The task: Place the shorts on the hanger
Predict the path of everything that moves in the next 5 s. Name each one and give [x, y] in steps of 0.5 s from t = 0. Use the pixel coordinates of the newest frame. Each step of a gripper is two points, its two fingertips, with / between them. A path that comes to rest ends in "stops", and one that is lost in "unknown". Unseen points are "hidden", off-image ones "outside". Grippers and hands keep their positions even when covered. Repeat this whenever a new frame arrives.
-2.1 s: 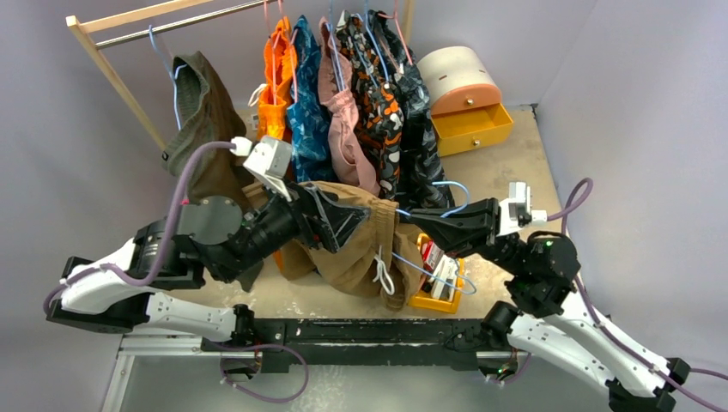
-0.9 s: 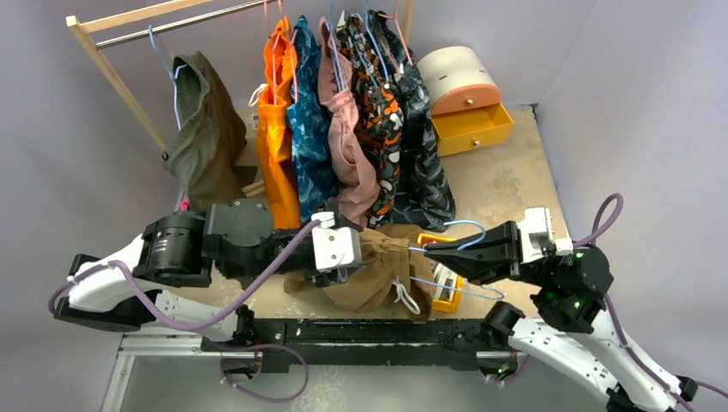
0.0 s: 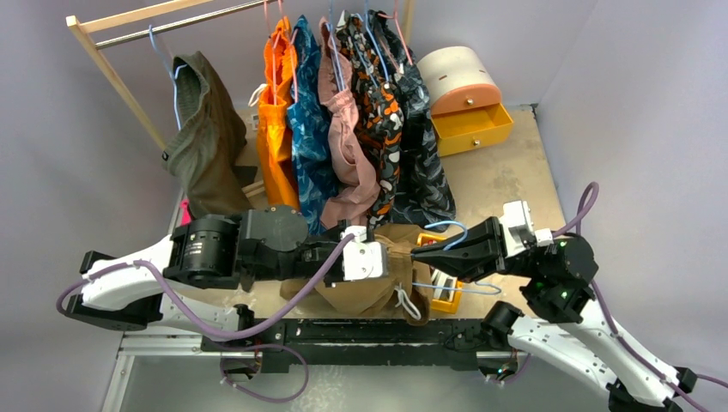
brown shorts with white drawstring: [362, 277] [361, 277] [359, 277] [357, 280] [362, 287] [362, 287] [360, 288] [362, 295] [359, 292] [359, 291] [353, 283]
light blue wire hanger: [423, 264] [424, 263] [423, 262] [426, 262] [438, 261] [440, 263] [439, 261] [441, 265] [442, 263] [444, 260] [420, 238]
robot's left gripper: [384, 254]/[384, 258] [398, 256]/[398, 260] [407, 255]/[407, 268] [407, 257]/[407, 259] [403, 256]/[404, 258] [403, 255]/[403, 256] [406, 254]/[407, 259] [420, 256]/[421, 267] [416, 247]/[418, 281] [420, 265]/[420, 268] [406, 247]/[407, 248]
robot's right gripper: [411, 252]/[411, 251] [410, 252]/[410, 252] [408, 251]/[408, 250] [406, 254]/[406, 254] [407, 247]/[407, 245] [410, 240]/[410, 240] [413, 239]/[413, 239] [416, 249]/[416, 249] [419, 251]/[419, 250] [420, 243]/[420, 243] [418, 243]/[415, 214]

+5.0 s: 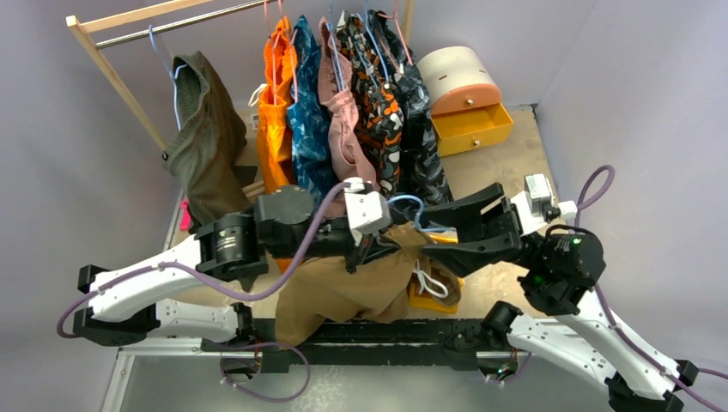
brown shorts with white drawstring: [353, 282] [336, 264] [327, 255] [332, 252] [332, 266] [332, 266] [329, 266] [326, 268] [329, 272] [336, 274] [343, 275]
light blue wire hanger: [419, 237] [362, 202] [340, 185] [361, 183] [367, 202] [366, 202] [359, 202] [351, 206] [345, 217] [352, 226] [359, 229]
robot's left gripper: [404, 244]/[404, 246] [348, 207]/[349, 208] [322, 194]/[323, 195] [346, 192]/[347, 193] [354, 212]/[355, 213] [353, 211]/[354, 212] [346, 212]/[347, 213] [338, 217]/[339, 218] [327, 231]/[328, 232] [332, 243]/[332, 244] [336, 241]/[337, 242]
robot's right gripper: [419, 244]/[416, 211] [451, 209]/[464, 174] [423, 208]/[447, 199] [398, 184]/[429, 177] [405, 209]/[431, 206] [402, 227]/[421, 225] [398, 227]/[406, 226] [411, 220]/[411, 220] [427, 207]/[427, 207] [438, 196]/[438, 196] [433, 192]/[433, 192]

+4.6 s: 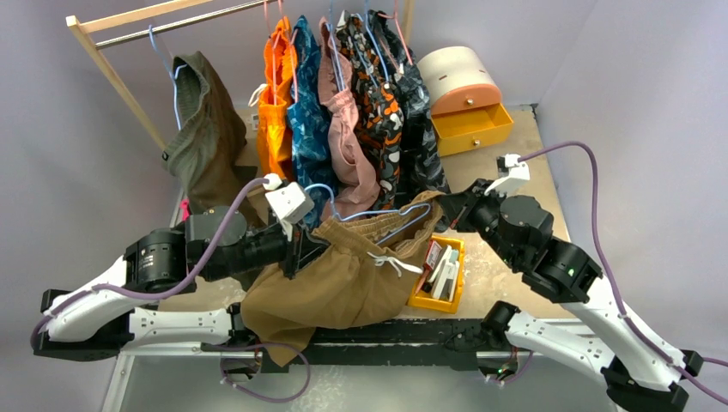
brown shorts with white drawstring: [338, 274] [345, 275] [349, 245] [354, 231] [349, 236] [348, 245] [349, 253] [350, 252] [351, 242] [354, 230] [361, 224]
light blue wire hanger: [354, 228] [361, 229] [366, 207] [365, 194] [360, 193] [361, 200] [360, 210] [349, 214] [339, 208] [331, 202] [343, 192]
robot's left gripper: [331, 243]/[332, 244] [340, 242]/[341, 243] [360, 222]/[361, 223] [352, 212]/[352, 214] [350, 204]/[351, 205] [347, 201]/[348, 202] [359, 224]/[360, 225] [345, 228]/[345, 229] [338, 225]/[338, 226] [326, 218]/[326, 220] [343, 203]/[344, 204]
robot's right gripper: [440, 196]/[440, 196] [422, 195]/[422, 195] [368, 176]/[368, 176] [365, 149]/[365, 149] [364, 192]/[364, 192] [371, 206]/[371, 206] [364, 219]/[365, 207] [367, 219]/[369, 199] [378, 211]/[380, 176] [396, 162]/[413, 130] [381, 159]/[398, 133]

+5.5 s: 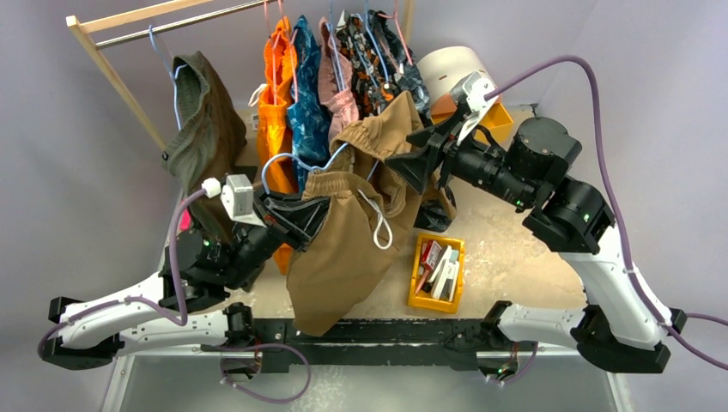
brown shorts with white drawstring: [361, 215] [364, 212] [365, 213] [362, 222] [359, 233] [360, 229] [361, 226] [362, 230] [358, 246] [364, 265] [359, 268]
light blue wire hanger: [338, 180] [346, 175] [350, 174] [358, 177] [365, 180] [360, 176] [354, 174] [349, 185] [348, 208] [359, 230] [354, 232]
robot's left gripper: [337, 192]/[338, 192] [343, 185]/[344, 186] [348, 186]/[349, 187] [353, 187]/[354, 188] [368, 190]/[370, 191] [355, 181]/[356, 182] [357, 182]/[358, 183] [349, 196]/[350, 197] [350, 226]/[351, 227] [353, 243]/[353, 245] [337, 242]/[338, 248]
robot's right gripper: [387, 157]/[406, 136] [386, 158]/[406, 136] [382, 153]/[401, 134] [393, 128]/[393, 128] [371, 135]/[371, 135] [360, 136]/[360, 136] [334, 170]/[348, 156] [347, 194]/[363, 160] [341, 207]/[353, 167] [318, 227]/[322, 200] [323, 216]/[323, 216]

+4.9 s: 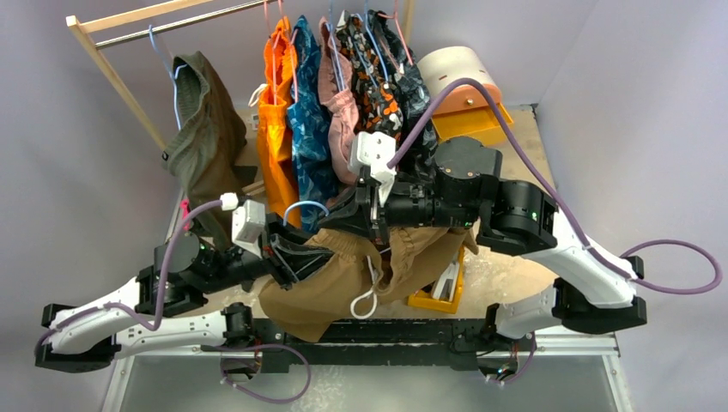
brown shorts with white drawstring: [359, 269] [355, 267] [355, 257] [368, 242] [391, 234] [404, 252] [396, 265] [386, 274] [374, 270] [329, 239] [317, 226]
light blue wire hanger: [354, 233] [357, 227] [372, 207] [385, 189] [423, 193] [418, 211] [403, 225] [387, 231] [373, 225] [312, 198] [303, 182]
robot's left gripper: [341, 244]/[343, 250] [302, 222]/[310, 241] [277, 207]/[291, 232] [253, 181]/[269, 210] [247, 143]/[267, 176] [327, 175]/[341, 215] [357, 198]/[366, 236] [379, 214]/[382, 229] [374, 221]/[374, 222] [304, 184]/[305, 185] [304, 172]/[305, 173]
robot's right gripper: [319, 218]/[319, 217] [339, 197]/[339, 197] [364, 171]/[365, 171] [385, 159]/[385, 158] [449, 145]/[449, 145] [415, 178]/[415, 177] [400, 191]/[400, 191] [376, 201]/[376, 201] [368, 208]/[371, 192] [397, 183]/[414, 157] [362, 187]/[382, 166]

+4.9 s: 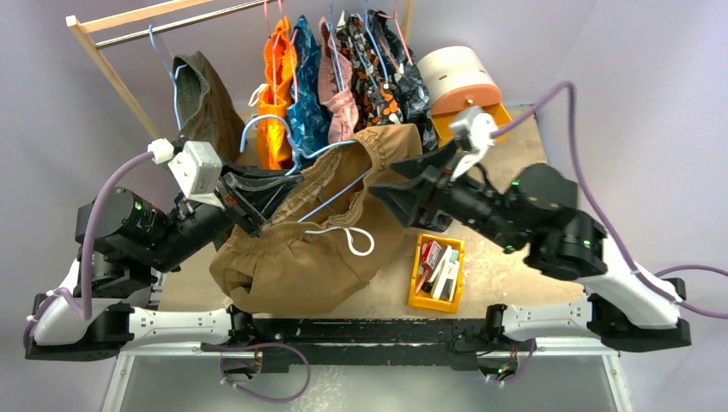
brown shorts with white drawstring: [317, 226] [317, 226] [316, 224] [326, 232] [323, 241] [324, 242] [332, 272] [334, 277] [338, 281] [348, 279] [356, 283]
light blue wire hanger: [303, 182] [303, 181] [300, 180] [319, 186] [316, 190] [314, 196] [345, 228] [350, 234] [347, 243] [360, 244] [364, 245]
robot's left gripper: [304, 173]/[304, 174] [304, 171]/[304, 172] [302, 172]/[302, 172] [326, 185]/[326, 186] [319, 182]/[319, 183] [317, 185]/[318, 186] [343, 223]/[344, 224] [347, 229]/[347, 230] [340, 225]/[343, 239] [321, 213]/[330, 243] [337, 240]/[337, 241]
robot's right gripper: [369, 184]/[389, 163] [354, 187]/[376, 173] [377, 170]/[377, 170] [387, 143]/[387, 143] [371, 175]/[388, 151] [401, 171]/[422, 146] [370, 223]/[377, 184] [349, 232]/[350, 216] [345, 232]/[345, 232] [363, 233]/[363, 233] [361, 232]/[361, 231]

